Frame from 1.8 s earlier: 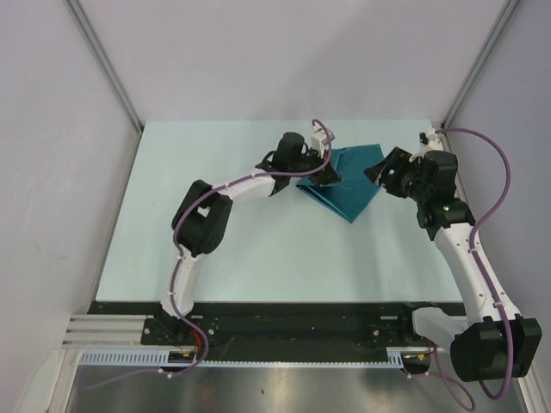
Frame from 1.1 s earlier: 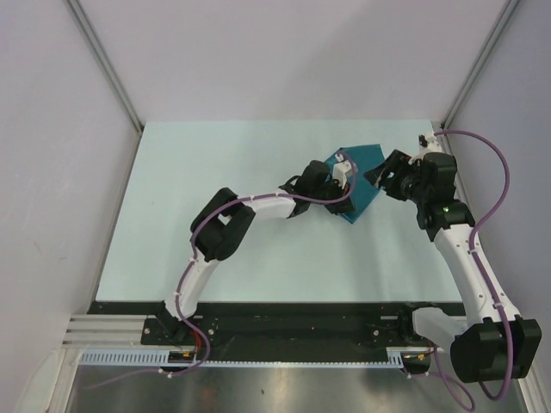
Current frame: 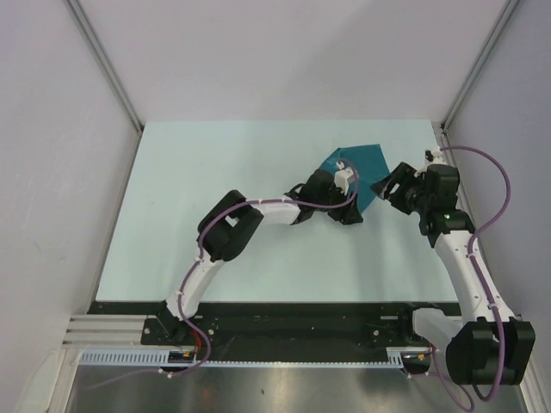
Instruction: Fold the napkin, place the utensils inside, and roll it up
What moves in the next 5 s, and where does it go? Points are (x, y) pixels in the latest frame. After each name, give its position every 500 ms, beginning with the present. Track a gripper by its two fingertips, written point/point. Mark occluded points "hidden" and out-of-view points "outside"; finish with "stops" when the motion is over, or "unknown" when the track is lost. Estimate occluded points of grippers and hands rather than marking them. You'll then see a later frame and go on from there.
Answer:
teal cloth napkin: (350, 180) (350, 180) (350, 180) (349, 180) (349, 181) (350, 190) (351, 206) (352, 214) stops
robot's left gripper: (353, 213)/(363, 220) (324, 193)/(339, 202) (290, 192)/(307, 195) (282, 191)/(298, 193) (279, 189)/(295, 190) (273, 197)/(287, 197) (275, 212)/(287, 210) (295, 214)/(306, 210) (299, 213)/(310, 209) (303, 214)/(309, 212) (307, 214)/(308, 214)
robot's right gripper: (372, 186)/(386, 195) (370, 210)/(381, 221) (356, 215)/(363, 225) (353, 213)/(357, 219) (354, 217)/(354, 217) (346, 226)/(346, 226) (345, 252)/(345, 252) (346, 257)/(346, 257) (344, 257)/(344, 257) (344, 257)/(344, 257) (347, 255)/(350, 257)

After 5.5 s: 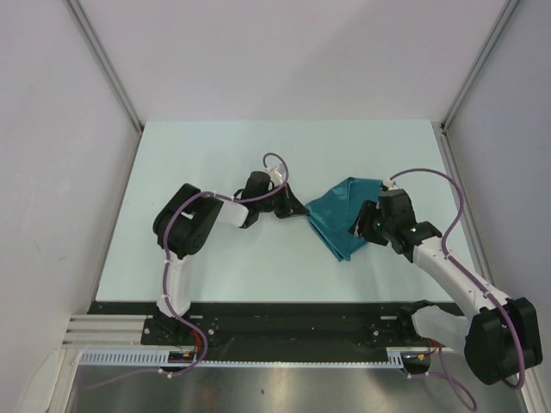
teal cloth napkin: (352, 214) (352, 214) (352, 214) (352, 214) (352, 214) (348, 216) (339, 220) stops
robot's left gripper: (309, 211)/(309, 211) (309, 210)/(309, 210) (309, 210)/(309, 210) (308, 211)/(308, 211) (308, 211)/(308, 210) (281, 206)/(292, 200) (272, 213)/(285, 209) (286, 226)/(299, 225) (306, 229)/(317, 229) (312, 220)/(323, 219) (299, 208)/(312, 208)
robot's right gripper: (349, 231)/(363, 235) (311, 223)/(323, 221) (308, 226)/(319, 222) (313, 228)/(319, 226) (318, 228)/(318, 228) (313, 230)/(313, 230) (307, 234)/(307, 234) (312, 234)/(312, 234) stops

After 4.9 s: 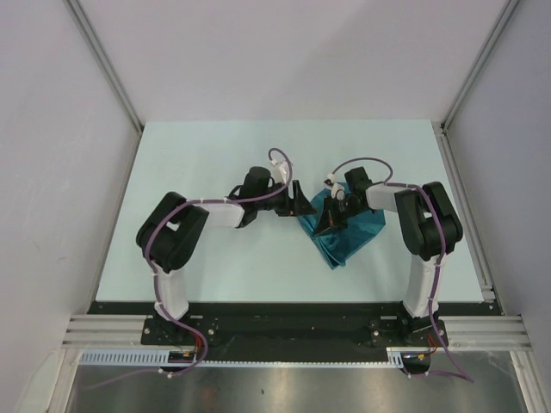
teal cloth napkin: (343, 223) (334, 226) stops
robot's left gripper: (304, 210)/(316, 210) (274, 215)/(290, 216) (275, 221)/(289, 222) (289, 224)/(302, 227) (286, 216)/(301, 220) (287, 213)/(302, 219) (291, 215)/(303, 220) (296, 217)/(299, 218) stops
robot's right gripper: (313, 234)/(313, 234) (302, 240)/(302, 240) (305, 240)/(305, 240) (307, 239)/(307, 239) (307, 239)/(307, 239) (310, 236)/(310, 236) (310, 236)/(310, 236) (309, 236)/(309, 236) (311, 223)/(320, 226) (313, 260)/(330, 252) (322, 260)/(332, 254)

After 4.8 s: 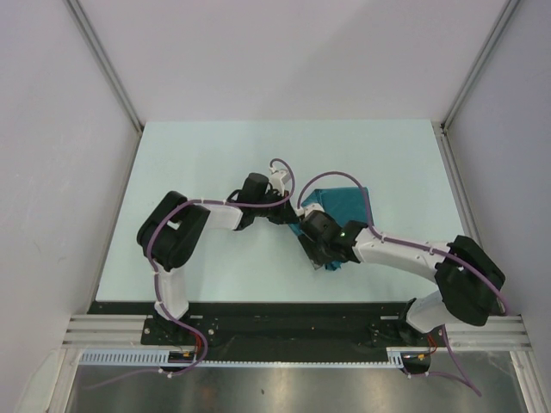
teal cloth napkin: (333, 225) (333, 225) (332, 225) (332, 226) (332, 226) (332, 226) (332, 226) (332, 226) (332, 226) (332, 227) (324, 234)
robot's left gripper: (299, 219)/(299, 219) (299, 219)/(299, 219) (298, 219)/(298, 219) (299, 219)/(299, 219) (299, 219)/(299, 219) (297, 219)/(297, 219) (297, 219)/(297, 219) (297, 220)/(297, 220) (297, 220)/(297, 220) (295, 220)/(298, 221) (270, 222)/(285, 221)
robot's right gripper: (317, 260)/(332, 250) (327, 260)/(329, 259) (323, 263)/(323, 263) (326, 262)/(328, 262) (302, 239)/(317, 230) (295, 245)/(309, 232) (295, 237)/(305, 228) (296, 240)/(309, 229) (301, 238)/(313, 227) (302, 238)/(303, 237) (294, 245)/(294, 245)

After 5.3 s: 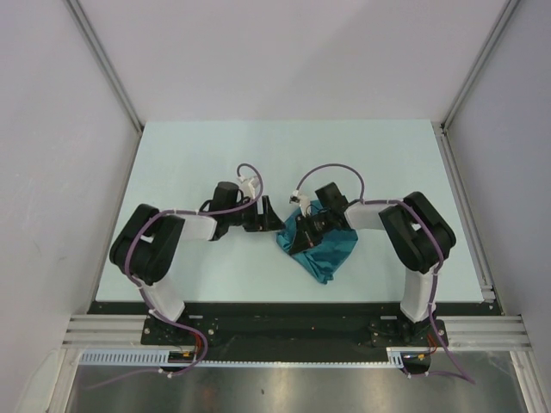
robot's left gripper: (271, 227)/(285, 226) (283, 232)/(290, 232) (287, 235)/(287, 235) (287, 235)/(287, 235) (287, 235)/(287, 235) (287, 234)/(287, 234) (286, 234)/(286, 234) (286, 234)/(286, 234) (279, 229)/(290, 227) (276, 228)/(288, 226) (287, 237)/(293, 236)
robot's right gripper: (290, 254)/(290, 254) (291, 254)/(291, 254) (292, 253)/(294, 253) (283, 252)/(296, 242) (284, 256)/(296, 245) (282, 256)/(295, 245) (285, 255)/(300, 242) (285, 255)/(293, 247) (289, 254)/(290, 253) stops

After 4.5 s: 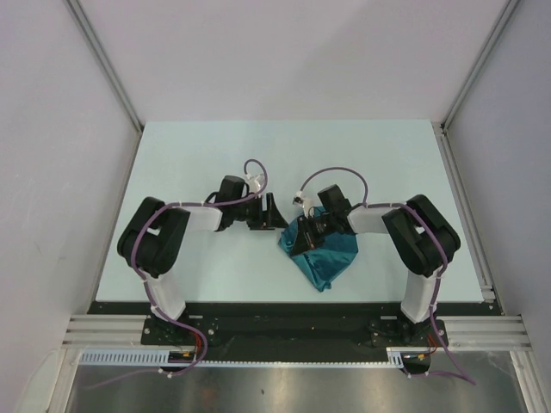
teal cloth napkin: (319, 246) (319, 247) (319, 249) (319, 250) (319, 250) (319, 251) (319, 253) (319, 255) stops
robot's left gripper: (276, 227)/(288, 226) (287, 236)/(294, 235) (289, 239)/(289, 239) (289, 240)/(289, 240) (289, 241)/(289, 241) (286, 240)/(292, 239) (270, 237)/(284, 236) (278, 237)/(289, 236) (288, 239)/(293, 239) stops
robot's right gripper: (291, 255)/(291, 255) (290, 257)/(290, 257) (291, 257)/(292, 257) (284, 242)/(295, 235) (282, 264)/(296, 251) (286, 259)/(289, 256) (287, 260)/(288, 260) (289, 259)/(290, 259) (291, 259)/(291, 259) (290, 258)/(292, 259) (294, 243)/(305, 240)

